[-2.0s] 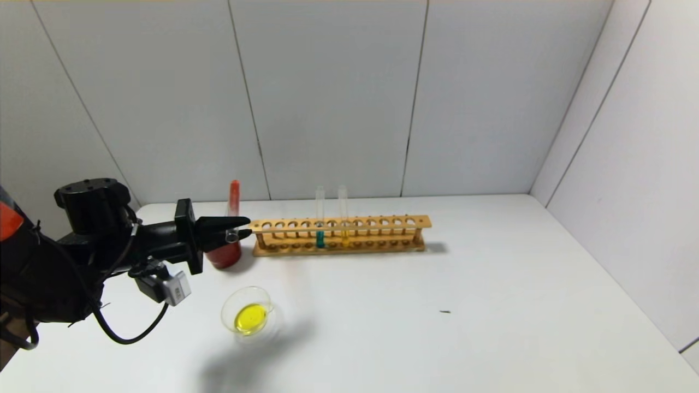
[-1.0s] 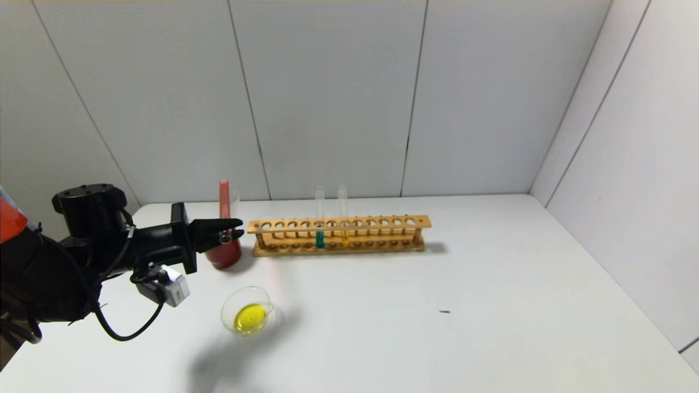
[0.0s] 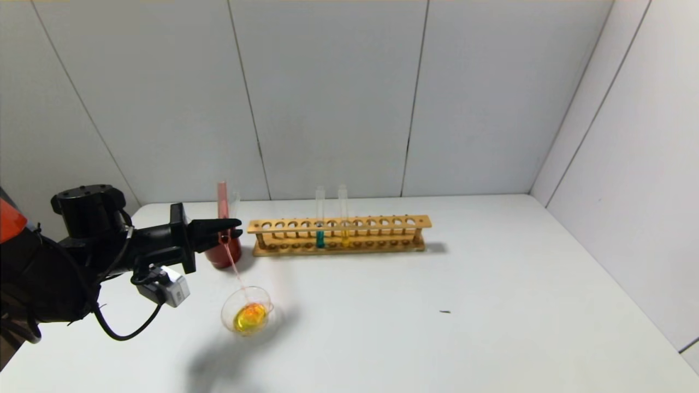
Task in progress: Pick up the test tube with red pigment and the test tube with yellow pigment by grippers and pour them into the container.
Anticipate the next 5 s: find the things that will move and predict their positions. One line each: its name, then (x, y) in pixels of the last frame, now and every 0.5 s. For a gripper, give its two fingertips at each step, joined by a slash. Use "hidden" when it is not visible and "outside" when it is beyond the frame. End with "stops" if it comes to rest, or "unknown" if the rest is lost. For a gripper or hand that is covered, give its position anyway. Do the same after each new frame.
test tube with red pigment: (223, 211) (221, 205) (218, 199) (216, 196) (212, 195) (197, 184) (186, 183) (176, 186) (169, 187) (177, 186) (193, 190)
robot's left gripper: (237, 227)/(238, 234) (235, 221)/(236, 227) (234, 219)/(235, 225) (233, 218)/(234, 224) (228, 218)/(230, 224) (220, 201)/(222, 207) (187, 166)/(192, 174) (169, 135)/(179, 140) (175, 153)/(185, 156) (187, 151)/(197, 155) (199, 158)/(208, 162)

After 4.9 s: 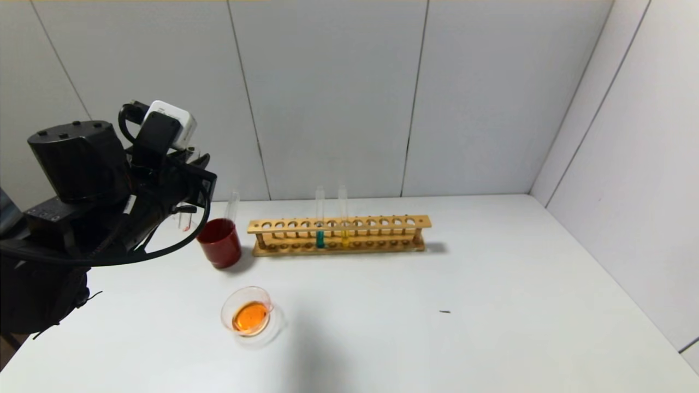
test tube with red pigment: (190, 189) (201, 193) (209, 197) (213, 202) (216, 207) (217, 214) (217, 218) (217, 223) (215, 228) (206, 236) (206, 236)
robot's left gripper: (197, 156)/(207, 159) (207, 159)/(216, 162) (214, 168)/(222, 171) (219, 171)/(227, 173) (217, 175)/(225, 178) (222, 184)/(230, 186) (223, 189)/(231, 191) (223, 194)/(230, 196) (217, 193)/(239, 199) (202, 186)/(249, 198) (171, 139)/(227, 158)

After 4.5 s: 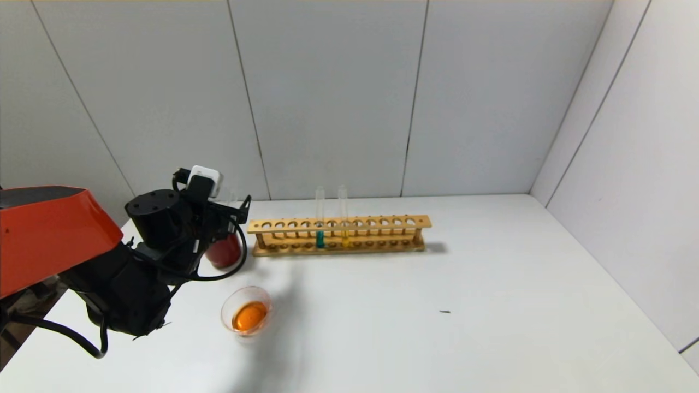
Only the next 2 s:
robot's left gripper: (203, 187)/(249, 199) (176, 144)/(231, 162) outside/(103, 129) outside outside

